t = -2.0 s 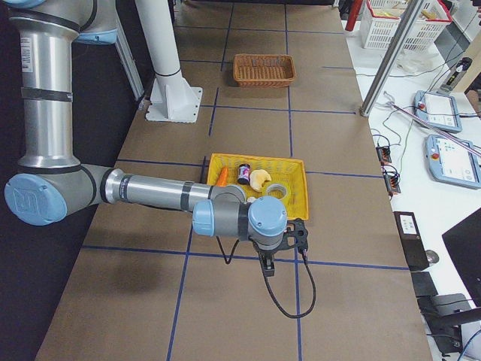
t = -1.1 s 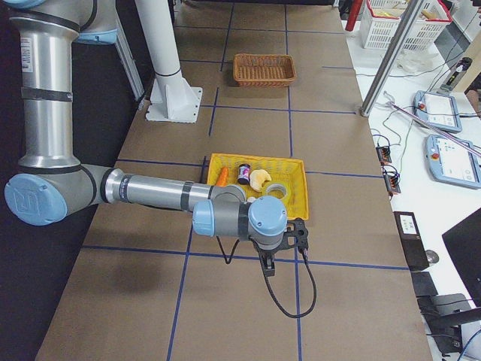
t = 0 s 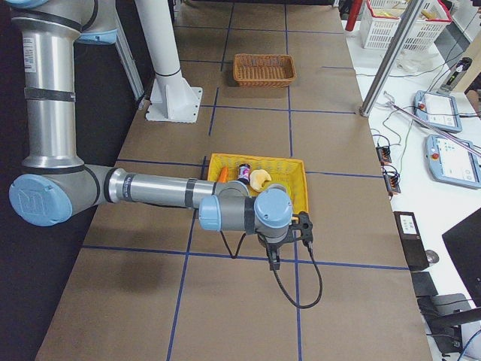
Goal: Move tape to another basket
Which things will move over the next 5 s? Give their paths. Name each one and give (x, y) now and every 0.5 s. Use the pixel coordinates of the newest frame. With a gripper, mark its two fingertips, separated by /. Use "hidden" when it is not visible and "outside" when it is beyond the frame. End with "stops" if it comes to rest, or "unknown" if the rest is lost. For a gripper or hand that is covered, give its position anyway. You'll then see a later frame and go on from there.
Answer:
yellow tape roll: (276, 196) (276, 196) (276, 196) (276, 196) (276, 196) (276, 196) (276, 196) (276, 196) (276, 196) (276, 196) (281, 182)
robot's right gripper: (273, 231)/(276, 259) (283, 196)/(286, 221) (283, 183)/(286, 206) (287, 174)/(290, 195) (288, 172)/(291, 191) (286, 181)/(289, 200) (281, 188)/(284, 207) (278, 189)/(281, 208) (276, 192)/(279, 211) (277, 200)/(278, 211) (279, 200)/(280, 204)

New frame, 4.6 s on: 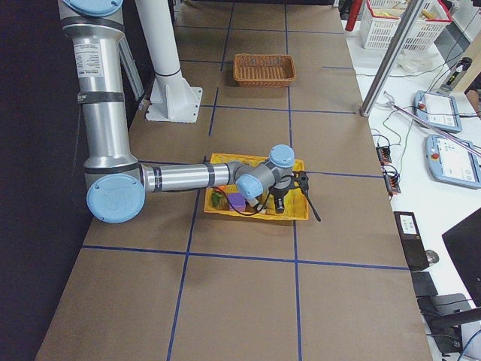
yellow tape roll: (276, 196) (282, 180) (286, 163) (287, 145) (284, 123) (273, 91) (255, 73) (239, 57) (232, 52) (225, 47) (222, 43)
robot's left gripper: outside outside outside outside/(284, 4) (285, 11)/(286, 14) (275, 23)/(279, 21) (266, 29)/(270, 22) (254, 27)/(261, 14) (242, 25)/(251, 10) (230, 32)/(240, 17) (227, 35)/(237, 19)
robot's right gripper: (277, 201)/(278, 210) (280, 197)/(281, 201) (286, 171)/(287, 175) (285, 145)/(284, 150) (280, 121)/(279, 126) (272, 104)/(271, 109) (257, 84)/(256, 89) (237, 64)/(236, 68) (228, 57)/(227, 62) (223, 55)/(223, 59) (220, 50)/(219, 54)

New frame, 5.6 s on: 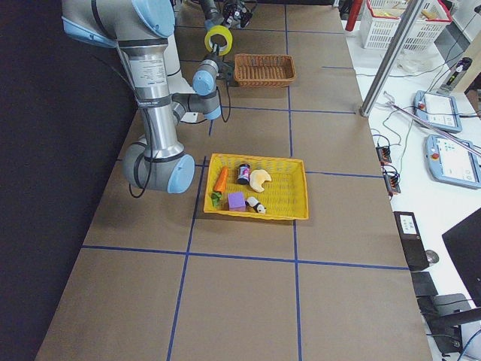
yellow tape roll: (219, 40) (219, 40) (219, 40) (219, 40) (219, 38) (225, 36) (233, 36) (244, 43) (255, 51) (260, 58) (260, 65)
robot's left gripper: (224, 38)/(235, 23) (222, 40)/(232, 25) (220, 41)/(231, 26) (222, 39)/(229, 30) (223, 37)/(226, 34) (223, 36)/(226, 33) (237, 35)/(239, 32) (249, 47)/(251, 45) (258, 57)/(259, 57) (262, 64)/(262, 64) (259, 73)/(259, 74)
robot's right gripper: (218, 49)/(217, 53) (218, 49)/(217, 53) (218, 49)/(217, 53) (218, 49)/(217, 53) (219, 44)/(217, 58) (220, 42)/(216, 60) (228, 45)/(225, 64) (253, 61)/(250, 82) (274, 90)/(274, 110) (285, 123)/(291, 140) (288, 142)/(296, 158)

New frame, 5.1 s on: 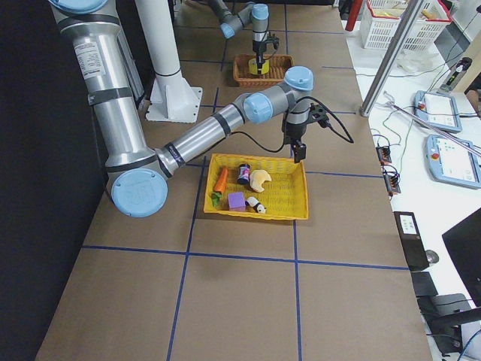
robot's left gripper: (259, 74)/(259, 75) (262, 69)/(263, 74) (273, 46)/(273, 52) (276, 19)/(274, 24) (270, 4)/(268, 9) outside/(265, 3) outside outside outside stops
robot's right gripper: (288, 145)/(297, 162) (288, 150)/(297, 168) (282, 171)/(292, 191) (266, 222)/(271, 249) (253, 243)/(257, 271) (261, 238)/(264, 267) stops

